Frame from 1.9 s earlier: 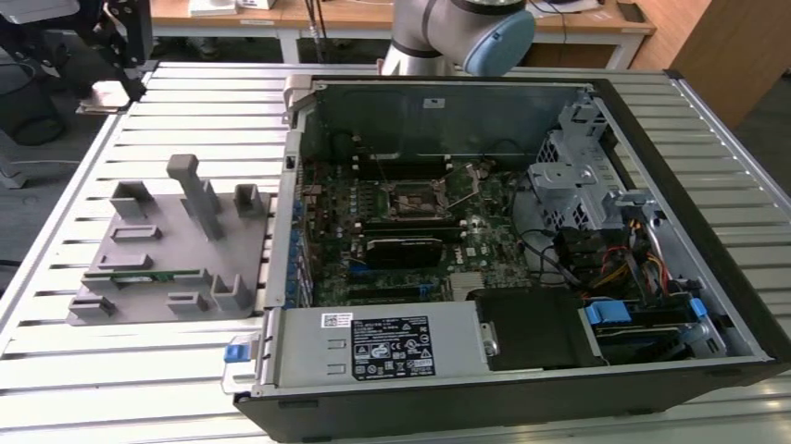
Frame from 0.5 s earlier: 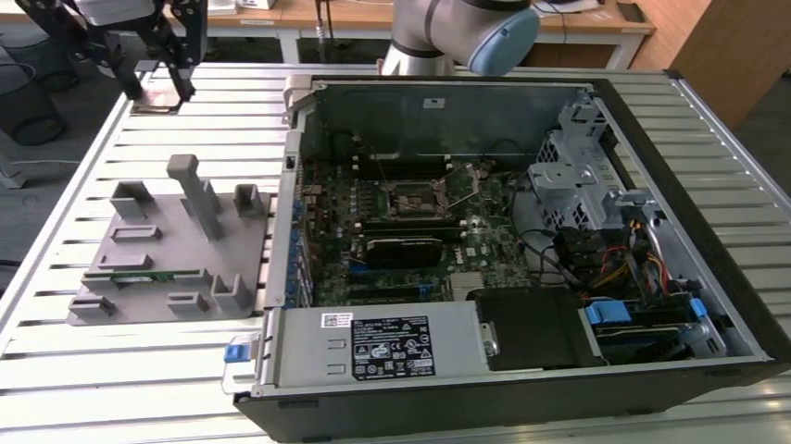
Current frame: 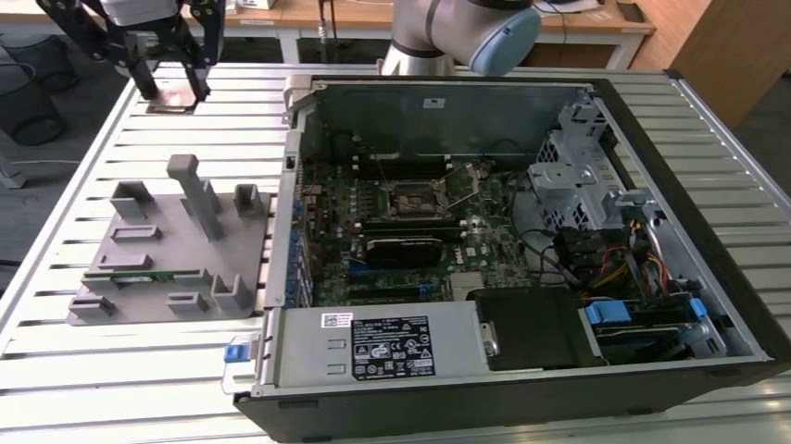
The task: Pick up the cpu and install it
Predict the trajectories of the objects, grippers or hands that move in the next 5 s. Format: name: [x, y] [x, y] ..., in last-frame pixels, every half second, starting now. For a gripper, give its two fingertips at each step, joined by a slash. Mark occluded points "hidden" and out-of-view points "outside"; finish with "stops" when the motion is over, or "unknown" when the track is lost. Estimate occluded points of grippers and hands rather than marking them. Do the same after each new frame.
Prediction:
square silver CPU: [174, 100] [198, 99] [221, 98] [243, 97] [261, 97] [283, 97] [302, 98] [321, 100] [336, 101] [352, 103] [371, 103]
gripper: [210, 101]/[166, 99] [229, 101]/[185, 99] [251, 101]/[207, 99] [272, 101]/[229, 99] [294, 101]/[251, 99] [312, 101]/[270, 99] [330, 102]/[289, 100] [346, 103]/[305, 102] [360, 106]/[319, 104] [378, 106]/[337, 105] [396, 107]/[356, 106]

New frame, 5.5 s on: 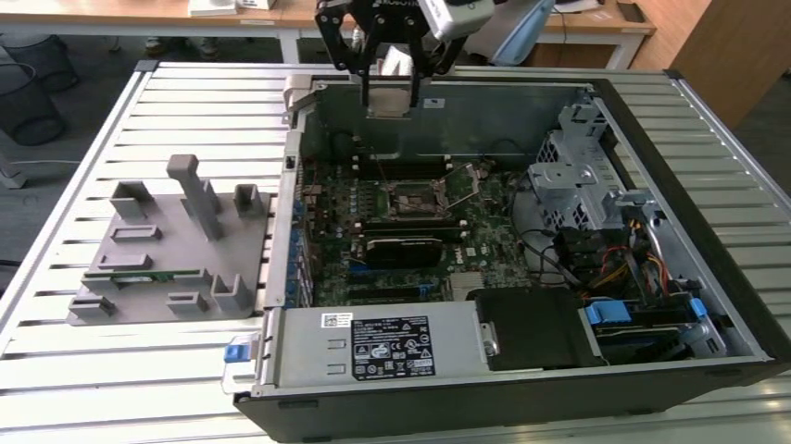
square silver CPU: [389, 104] [402, 104] [411, 103] [419, 102] stops
gripper: [410, 107]/[370, 106] [423, 107]/[384, 105] [434, 106]/[395, 105] [437, 107]/[398, 105] [438, 107]/[398, 105] [438, 109]/[400, 104] [439, 111]/[401, 104] stops

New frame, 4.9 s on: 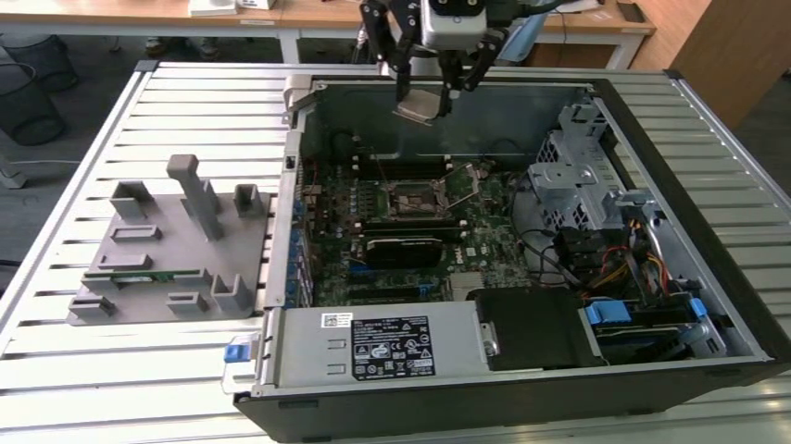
gripper: [441, 116]/[405, 103] [441, 118]/[407, 103] [441, 119]/[408, 103] [441, 120]/[410, 103] [440, 121]/[411, 103] [440, 122]/[413, 103] [440, 123]/[414, 103] [439, 125]/[416, 103] [438, 126]/[418, 104] stops

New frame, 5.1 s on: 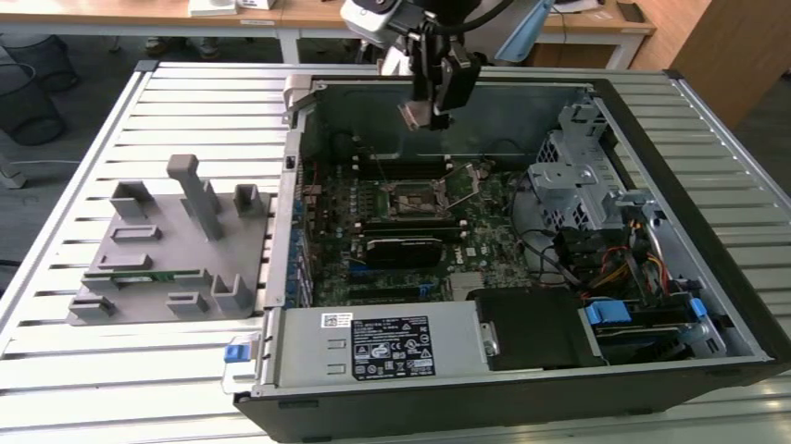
square silver CPU: [423, 113] [424, 114] [423, 115] [423, 115] [423, 119] [423, 123] [423, 126] [423, 129] [422, 134] [421, 140] [420, 144]
gripper: [435, 132]/[422, 108] [434, 133]/[424, 108] [434, 133]/[424, 109] [432, 133]/[423, 109] [431, 137]/[423, 113] [431, 141]/[423, 118] [430, 144]/[423, 120] [429, 147]/[422, 124] [428, 153]/[421, 129] [427, 158]/[420, 134] [427, 161]/[420, 138]

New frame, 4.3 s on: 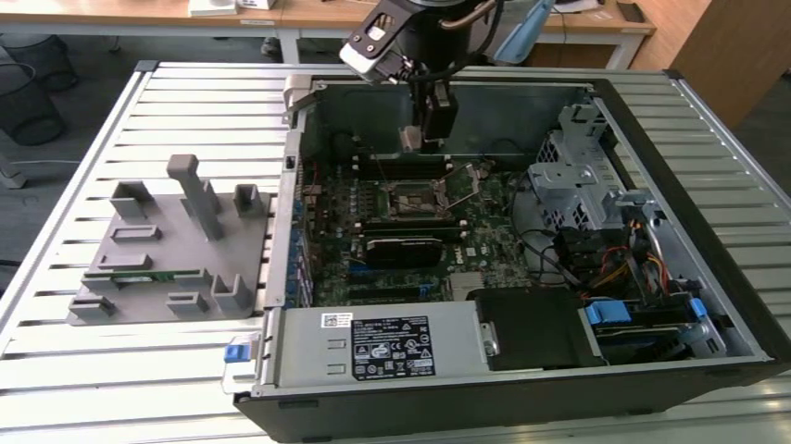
square silver CPU: [421, 138] [421, 142] [420, 146] [420, 149] [420, 153] [420, 157] [420, 160] [420, 163] [420, 165] stops
gripper: [427, 156]/[420, 132] [427, 160]/[420, 137] [427, 164]/[420, 141] [427, 168]/[420, 144] [427, 171]/[420, 148] [426, 174]/[420, 152] [426, 177]/[419, 154] [426, 180]/[419, 157] [425, 182]/[419, 159] stops

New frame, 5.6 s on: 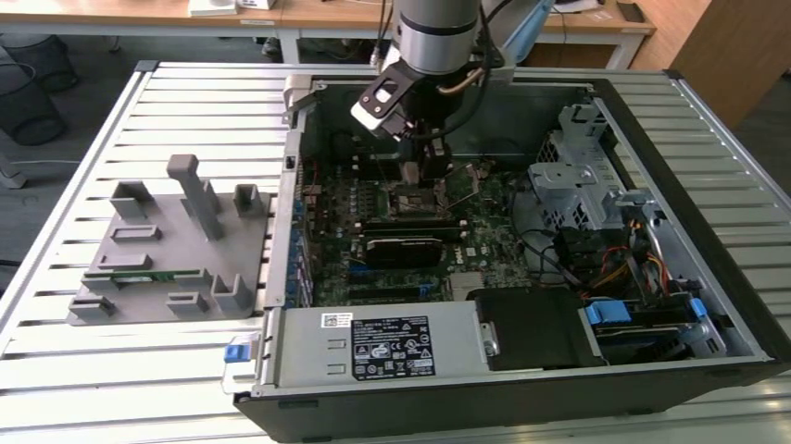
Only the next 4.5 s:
square silver CPU: [419, 173] [419, 175] [419, 178] [418, 180] [418, 181] [418, 182] [418, 183] [417, 186] stops
gripper: [424, 190]/[418, 168] [423, 193]/[418, 170] [423, 195]/[417, 173] [422, 198]/[417, 176] [422, 199]/[417, 177] [422, 199]/[417, 177] [422, 201]/[417, 178] [421, 203]/[416, 181] stops

